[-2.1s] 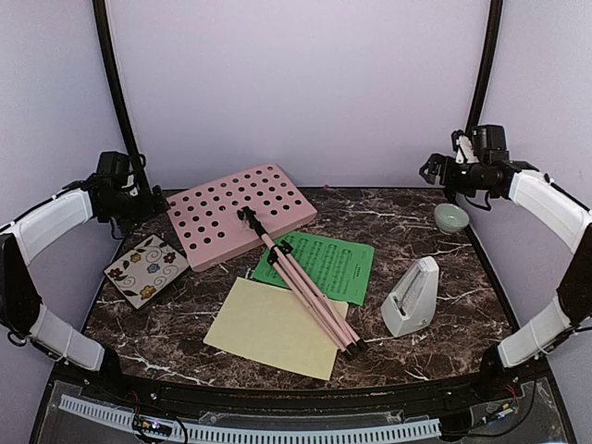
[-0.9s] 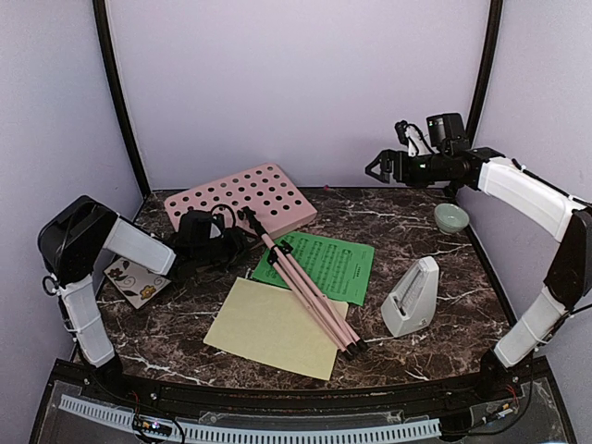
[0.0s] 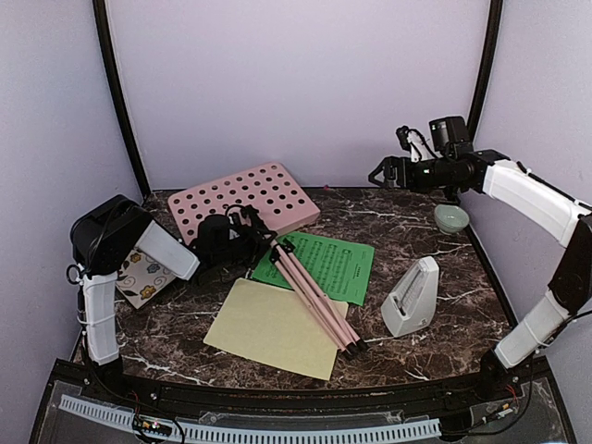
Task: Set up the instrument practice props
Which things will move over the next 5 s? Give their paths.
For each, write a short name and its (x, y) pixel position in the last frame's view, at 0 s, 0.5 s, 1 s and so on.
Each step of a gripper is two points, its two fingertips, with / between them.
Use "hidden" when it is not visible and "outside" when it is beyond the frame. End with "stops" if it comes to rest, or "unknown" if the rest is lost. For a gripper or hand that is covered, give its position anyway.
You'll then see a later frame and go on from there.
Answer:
pink music stand: (264, 234) (263, 227) (277, 187) (292, 149) (300, 141) (306, 142) (307, 131) (309, 118) (321, 122) (332, 127) (328, 126)
yellow paper sheet: (278, 327) (278, 327) (267, 321) stops
robot's left gripper: (273, 239)/(275, 234) (275, 228)/(278, 223) (286, 185)/(289, 181) (299, 146)/(301, 143) (298, 148)/(299, 146) (299, 151)/(298, 149) (298, 148)/(298, 145) (291, 116)/(297, 115) (230, 127)/(245, 126) (238, 167)/(255, 173) (261, 193)/(277, 201)
robot's right gripper: (369, 179)/(396, 183) (370, 173)/(396, 178) (372, 152)/(393, 159) (398, 89)/(409, 102) (396, 88)/(399, 104) (388, 107)/(389, 112) (387, 104)/(388, 105) (390, 84)/(390, 85) (389, 100)/(390, 100) (398, 97)/(399, 98) (385, 97)/(385, 98)

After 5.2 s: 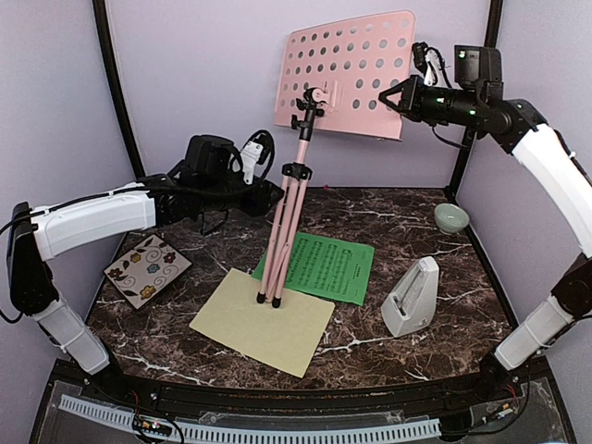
pink music stand: (326, 125) (328, 119) (331, 108) (335, 103) (337, 103) (335, 101) (332, 93) (327, 94) (315, 90) stops
robot's left gripper: (268, 187)/(283, 194) (268, 194)/(283, 201) (271, 189)/(286, 195) (273, 178)/(293, 186) (285, 177)/(295, 184) (283, 181)/(293, 191) (271, 164)/(289, 169) (276, 172)/(285, 176) (261, 171)/(266, 175) (258, 165)/(262, 169) (261, 174)/(278, 187)
robot's right gripper: (380, 94)/(381, 95) (377, 90)/(378, 90) (378, 81)/(379, 81) (383, 74)/(384, 75) (386, 72)/(387, 72) (385, 75)/(386, 75) (381, 59)/(382, 60) (372, 65)/(373, 66) (370, 56)/(371, 56) (368, 53)/(369, 53) (361, 53)/(362, 53)

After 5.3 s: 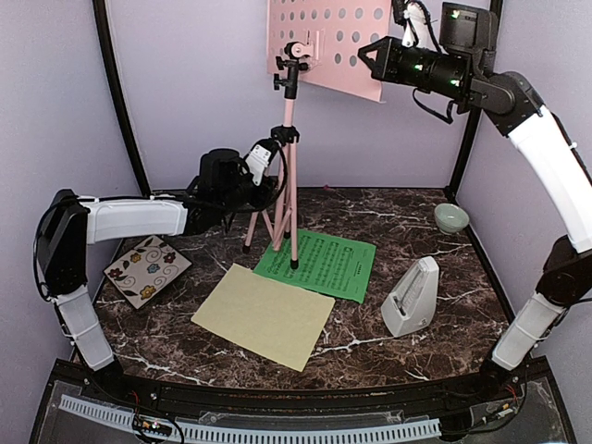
pink music stand: (312, 92) (310, 102) (308, 111) (307, 113) (307, 114) (305, 113) (307, 112) (309, 112) (310, 114) (306, 120) (313, 124)
robot's left gripper: (269, 172)/(280, 180) (281, 176)/(285, 178) (281, 185)/(284, 187) (282, 187)/(286, 189) (282, 186)/(285, 188) (281, 186)/(284, 188) (284, 184)/(287, 186) (284, 183)/(287, 185) (281, 186)/(284, 188) (273, 198)/(276, 200) (275, 210)/(277, 214)
robot's right gripper: (359, 50)/(360, 50) (350, 64)/(351, 64) (347, 20)/(366, 25) (401, 50)/(423, 60) (390, 177)/(412, 179) (328, 214)/(344, 208) (296, 211)/(311, 205) (288, 202)/(296, 199) (293, 207)/(296, 205) (295, 221)/(298, 219) (305, 235)/(307, 233)

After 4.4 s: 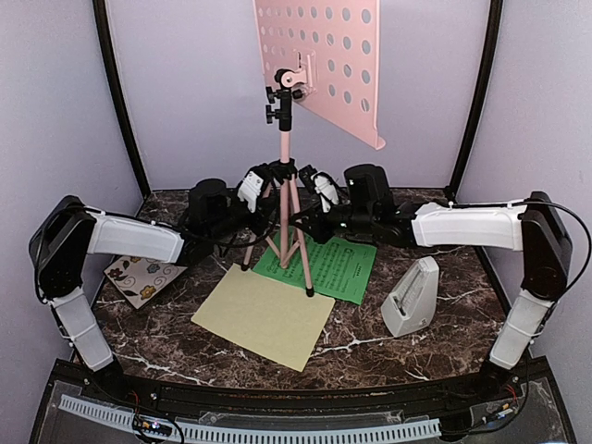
pink music stand: (305, 119) (313, 124) (316, 123) (325, 120) (328, 122) (325, 128) (323, 129) (314, 130) (311, 133) (310, 138) (310, 130)
green sheet music: (319, 265) (319, 265) (320, 264) (320, 264) (321, 264) (324, 265) (325, 265) (325, 265) (327, 266) (335, 271) (337, 276)
yellow paper sheet: (265, 314) (265, 315) (267, 316) (267, 316) (268, 317) (271, 320) (271, 321) (269, 320) (271, 321) (275, 326) (275, 326)
robot's left gripper: (274, 196)/(277, 198) (275, 209)/(277, 212) (268, 208)/(277, 218) (254, 218)/(260, 224) (249, 232)/(252, 235) (244, 245)/(247, 249) (227, 240)/(239, 253) (237, 227)/(252, 242) (255, 235)/(257, 239) (254, 249)/(256, 253) (253, 239)/(256, 243)
robot's right gripper: (294, 218)/(297, 217) (304, 234)/(306, 232) (302, 235)/(305, 233) (302, 232)/(305, 230) (302, 239)/(305, 237) (309, 254)/(312, 251) (303, 254)/(305, 252) (299, 255)/(302, 252) (300, 255)/(303, 252) (308, 269)/(311, 266) (307, 255)/(310, 252)

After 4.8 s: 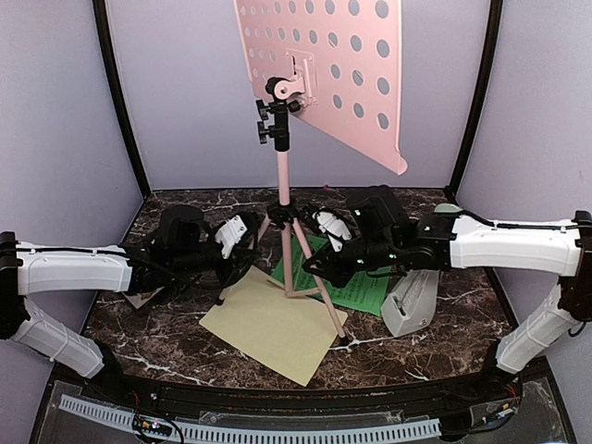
pink music stand: (307, 134) (315, 122) (319, 113) (313, 119) stops
robot's left gripper: (254, 247)/(257, 251) (260, 216)/(263, 220) (270, 200)/(273, 203) (269, 194)/(273, 199) (243, 187)/(263, 206) (259, 206)/(281, 215) (279, 225)/(302, 227) (287, 217)/(310, 216) (290, 223)/(310, 221) (300, 216)/(311, 214) (305, 215)/(310, 214)
robot's right gripper: (307, 265)/(310, 262) (311, 237)/(315, 235) (312, 221)/(316, 219) (305, 218)/(309, 217) (289, 222)/(305, 217) (299, 224)/(325, 218) (322, 238)/(345, 234) (329, 251)/(344, 248) (329, 261)/(338, 259) (328, 274)/(335, 272) (326, 279)/(332, 277)

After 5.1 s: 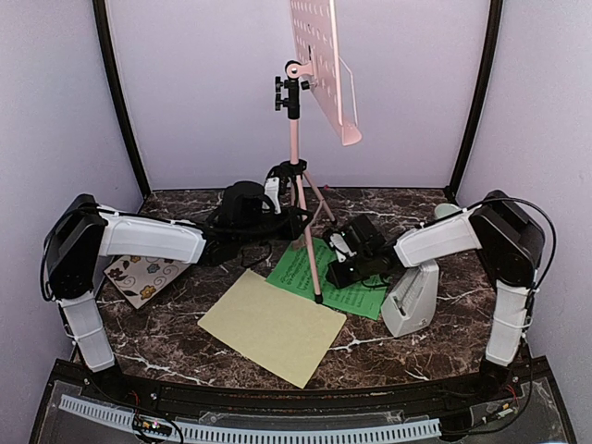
pink music stand: (309, 122) (303, 124) (299, 127) (295, 131) (292, 132) (285, 130) (274, 124) (272, 126) (272, 125) (275, 117) (277, 109)
green sheet music: (335, 277) (328, 282) (326, 288) (323, 294) (311, 318) (310, 326) stops
yellow paper sheet: (273, 327) (271, 327) (271, 327) (271, 327) (261, 349) (259, 359) stops
robot's left gripper: (305, 215)/(309, 215) (302, 215)/(306, 215) (298, 217)/(302, 217) (293, 216)/(297, 216) (291, 217)/(295, 217) (288, 221)/(290, 222) (273, 225)/(275, 227) (260, 213)/(272, 222) (261, 220)/(275, 223) (267, 224)/(272, 225) (254, 209)/(257, 210)
robot's right gripper: (327, 280)/(332, 278) (320, 294)/(323, 292) (318, 300)/(321, 298) (317, 301)/(320, 299) (304, 334)/(306, 331) (307, 317)/(317, 303) (318, 211)/(333, 205) (300, 206)/(313, 199) (290, 202)/(297, 198) (292, 197)/(297, 194) (305, 199)/(306, 198)

